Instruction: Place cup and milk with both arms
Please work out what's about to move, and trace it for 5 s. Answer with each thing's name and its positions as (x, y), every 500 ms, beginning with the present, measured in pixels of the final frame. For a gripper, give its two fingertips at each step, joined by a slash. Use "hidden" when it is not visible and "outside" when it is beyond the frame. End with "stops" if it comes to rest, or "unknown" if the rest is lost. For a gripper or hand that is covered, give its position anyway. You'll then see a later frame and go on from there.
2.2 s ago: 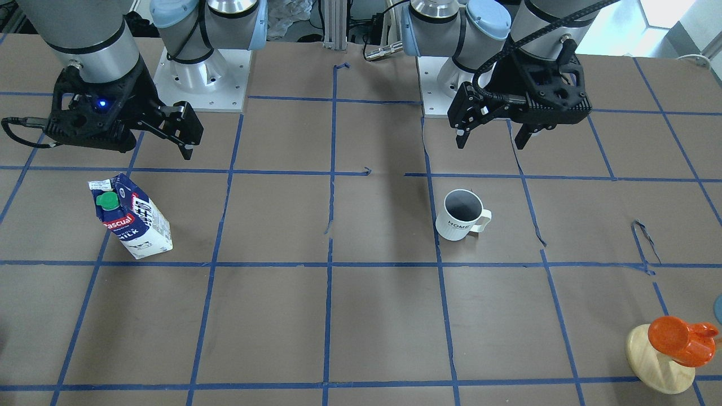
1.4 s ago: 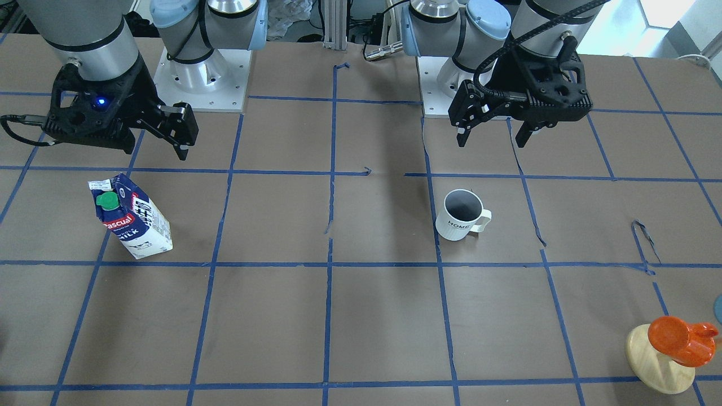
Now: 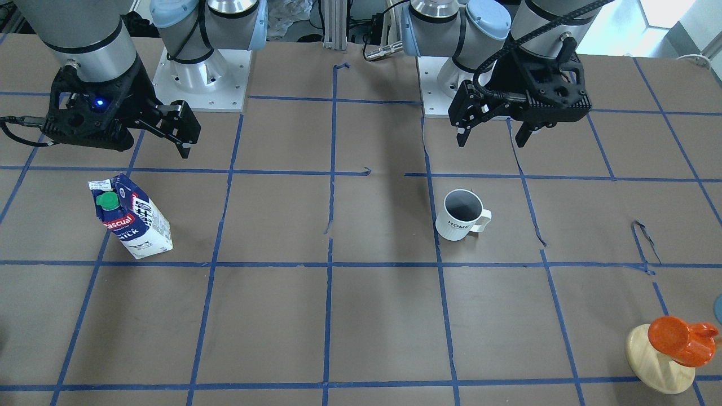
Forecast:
robot's left gripper: (516, 144)/(462, 144) (516, 145)/(462, 144) (517, 145)/(463, 144) (516, 145)/(462, 144) (516, 146)/(463, 145) (510, 156)/(459, 157) (483, 186)/(440, 188) (467, 203)/(426, 205) (458, 211)/(419, 212) (459, 211)/(433, 212) (448, 214)/(446, 214)
robot's right gripper: (184, 154)/(126, 147) (184, 153)/(126, 146) (173, 151)/(113, 144) (161, 157)/(101, 147) (151, 174)/(93, 163) (133, 184)/(77, 177) (132, 188)/(79, 183) (137, 191)/(86, 187) (138, 198)/(87, 194) stops

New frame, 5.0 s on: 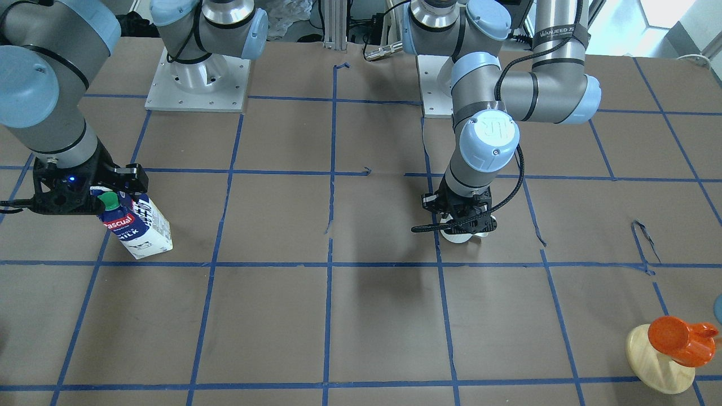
white mug: (461, 217) (422, 223) (382, 229) (346, 235) (340, 235) (335, 235) (330, 235) stops
blue and white milk carton: (132, 218) (132, 218) (132, 218) (132, 218) (132, 218) (132, 218) (133, 219) (135, 225) (147, 231) (198, 242) (249, 253)
robot's left gripper: (448, 214)/(446, 214) (420, 223)/(418, 224) (365, 234)/(362, 235) (326, 231)/(324, 232) (317, 221)/(315, 221) (312, 228)/(310, 228) (310, 235)/(308, 235) (329, 232)/(301, 239) (383, 216)/(336, 221) (455, 170)/(402, 168) (484, 145)/(432, 142)
robot's right gripper: (135, 197)/(91, 196) (136, 194)/(90, 198) (139, 196)/(94, 203) (131, 196)/(87, 203) (137, 198)/(94, 206) (139, 202)/(97, 209) (134, 204)/(105, 209) (127, 205)/(106, 208) (138, 224)/(118, 224) (203, 247)/(183, 245) (259, 239)/(240, 238)

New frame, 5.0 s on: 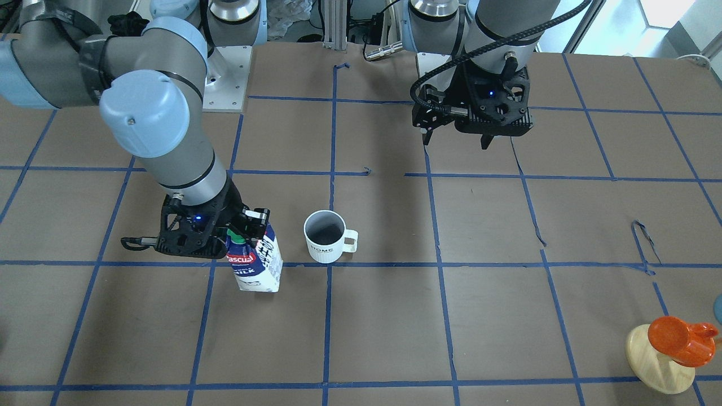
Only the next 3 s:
blue and white milk carton: (254, 254) (264, 249) (274, 245) (283, 241) stops
robot's left gripper: (486, 144)/(434, 141) (500, 144)/(448, 141) stops
robot's right gripper: (262, 239)/(243, 237) (280, 231)/(261, 230) (287, 228)/(265, 228) (291, 225)/(245, 224) (227, 212)/(176, 207) (193, 182)/(139, 173) (191, 155)/(137, 146)

